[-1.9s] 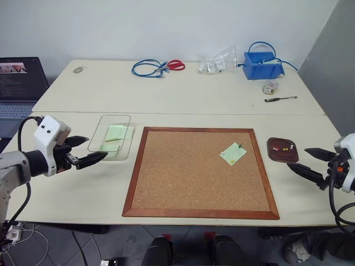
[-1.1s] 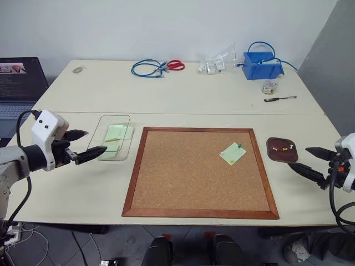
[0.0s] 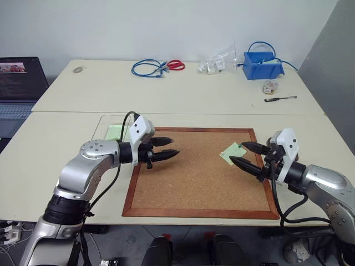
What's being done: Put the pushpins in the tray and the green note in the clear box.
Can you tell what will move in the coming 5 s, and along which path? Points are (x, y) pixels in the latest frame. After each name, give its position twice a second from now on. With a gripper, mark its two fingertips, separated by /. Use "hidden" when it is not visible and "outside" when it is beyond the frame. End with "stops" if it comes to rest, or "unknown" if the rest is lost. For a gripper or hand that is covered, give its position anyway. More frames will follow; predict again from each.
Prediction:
green pushpin: (240, 146) (240, 146) (240, 146) (239, 147) (239, 147) hidden hidden hidden hidden (276, 145) hidden
left gripper: (174, 140)/(180, 152) (184, 149)/(188, 156) (194, 157)/(196, 160) (195, 159)/(197, 162) (195, 159)/(197, 162) (195, 160)/(197, 163) (197, 159)/(199, 162) stops
right gripper: (241, 144)/(229, 157) (243, 143)/(233, 153) (245, 143)/(238, 149) (244, 143)/(233, 150) (240, 145)/(232, 150) (238, 146)/(237, 147) (238, 141)/(237, 142) (262, 131)/(261, 133) (275, 137)/(274, 139) (279, 143)/(274, 146) (281, 140)/(263, 147)

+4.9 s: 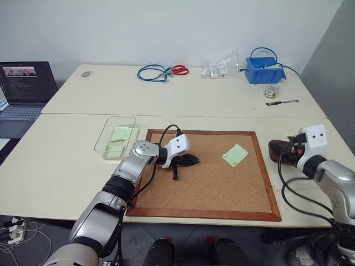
yellow pushpin: (234, 163) (235, 163) (236, 163) hidden hidden hidden hidden hidden (286, 147) stops
right gripper: (287, 137)/(268, 144) (255, 150)/(242, 161) (235, 159)/(228, 167) (233, 160)/(231, 162) (241, 149)/(240, 150) (267, 147)/(266, 149) (285, 145)/(279, 149) (277, 139)/(263, 146) (251, 142)/(237, 152) (227, 151)/(219, 160) (224, 153)/(221, 156)

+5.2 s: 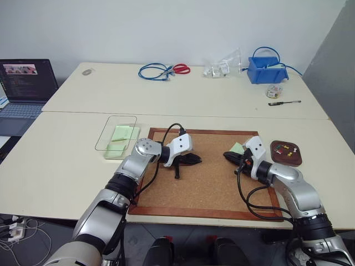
green paper note: (237, 154) (241, 141) (241, 138) (232, 138) (224, 140) (222, 141) (222, 142) (220, 145) (219, 146) (223, 144) (224, 144)
left gripper: (201, 158)/(202, 161) (201, 155)/(203, 159) (206, 141)/(206, 153) (216, 120)/(211, 146) (223, 126)/(219, 149) (221, 136)/(219, 148) (219, 139)/(219, 145) (218, 143)/(217, 148) (219, 147)/(217, 151) (223, 145)/(222, 149) (224, 145)/(223, 149)
right gripper: (224, 153)/(223, 155) (229, 134)/(228, 136) (229, 130)/(228, 132) (221, 131)/(220, 133) (213, 136)/(212, 137) (211, 137)/(211, 139) (212, 135)/(212, 137) (217, 129)/(217, 131) (236, 129)/(236, 131) (271, 142)/(270, 143) (282, 141)/(274, 146)

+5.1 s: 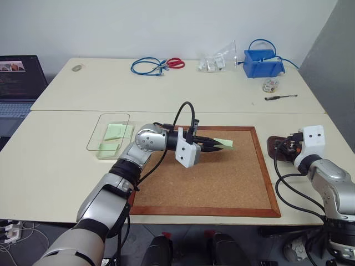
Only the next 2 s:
green paper note: (224, 144) (197, 123) (165, 94) hidden hidden
left gripper: (224, 145)/(223, 149) (198, 126)/(198, 129) (139, 107)/(142, 109) (97, 118)/(108, 117) (98, 117)/(134, 115)
right gripper: (283, 140)/(273, 146) (249, 126)/(235, 139) (207, 122)/(200, 143) (207, 119)/(200, 139) (217, 116)/(205, 133)

